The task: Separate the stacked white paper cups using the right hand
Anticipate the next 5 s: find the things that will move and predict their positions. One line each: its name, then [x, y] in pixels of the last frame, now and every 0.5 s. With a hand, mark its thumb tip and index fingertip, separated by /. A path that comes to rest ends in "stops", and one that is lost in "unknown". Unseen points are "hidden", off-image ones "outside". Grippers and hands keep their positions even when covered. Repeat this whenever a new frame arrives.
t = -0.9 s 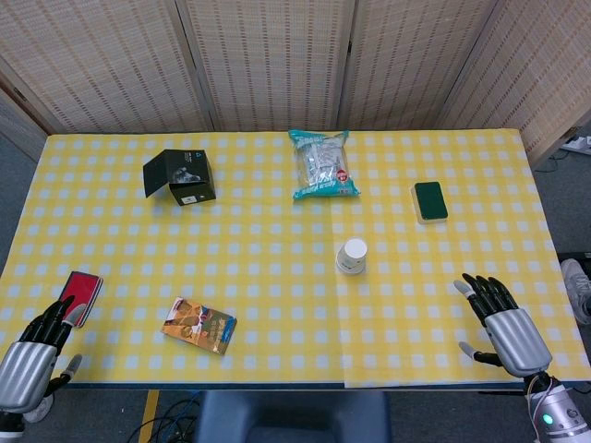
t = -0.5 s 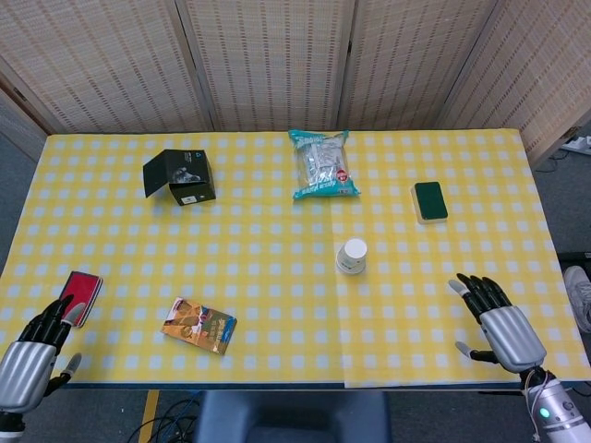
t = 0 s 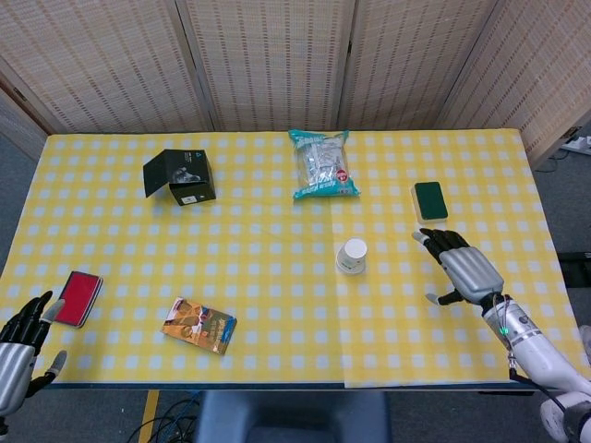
white paper cup: [352, 256] [352, 256] [352, 256] [352, 254] [351, 249] [343, 242] [320, 247] [312, 254] stops
left robot hand: [65, 352]/[64, 300] [56, 349]/[51, 297] [53, 349]/[48, 297] [53, 349]/[48, 297] [56, 349]/[52, 297] [59, 350]/[55, 298] [51, 350]/[44, 298] [43, 350]/[33, 298] [42, 351]/[32, 298] [47, 351]/[39, 298] [54, 352]/[49, 300]
right robot hand: [426, 295]/[413, 234] [380, 268]/[363, 220] [369, 268]/[351, 228] [362, 265]/[347, 233] [361, 260]/[347, 230] [356, 255]/[339, 223] [334, 260]/[317, 227] [322, 266]/[305, 236] [321, 268]/[303, 231] [341, 272]/[322, 214] [407, 296]/[396, 234]

